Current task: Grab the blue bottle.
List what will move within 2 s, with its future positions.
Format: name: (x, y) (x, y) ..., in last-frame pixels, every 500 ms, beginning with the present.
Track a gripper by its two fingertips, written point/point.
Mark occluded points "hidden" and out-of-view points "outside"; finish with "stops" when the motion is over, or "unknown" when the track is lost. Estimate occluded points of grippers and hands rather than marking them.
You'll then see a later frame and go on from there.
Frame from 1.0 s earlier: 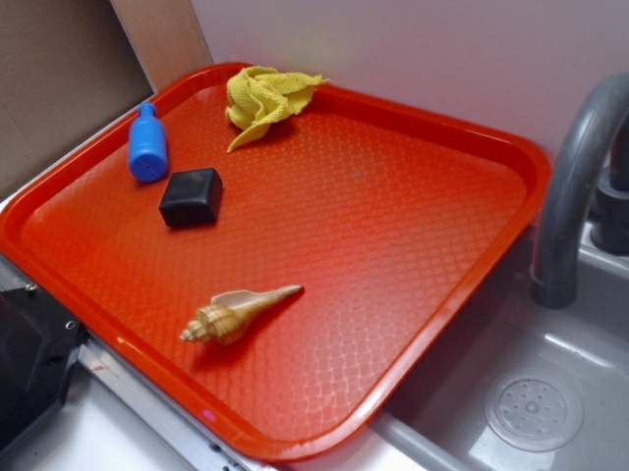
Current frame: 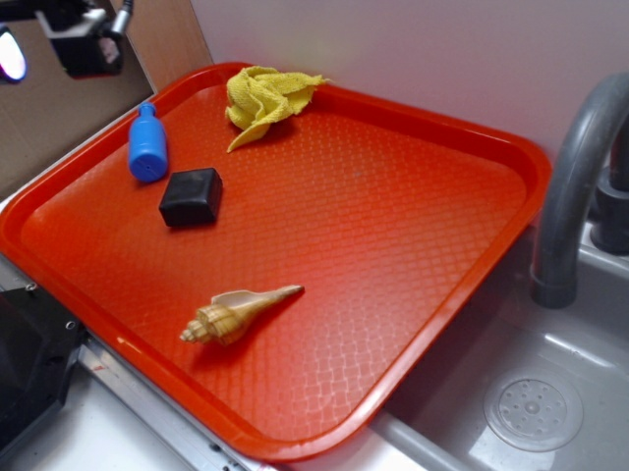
robot's right gripper: (15, 67)/(93, 61) (47, 99)/(118, 85) (94, 126)/(156, 107) (110, 157)/(170, 141) (126, 154)/(175, 142)

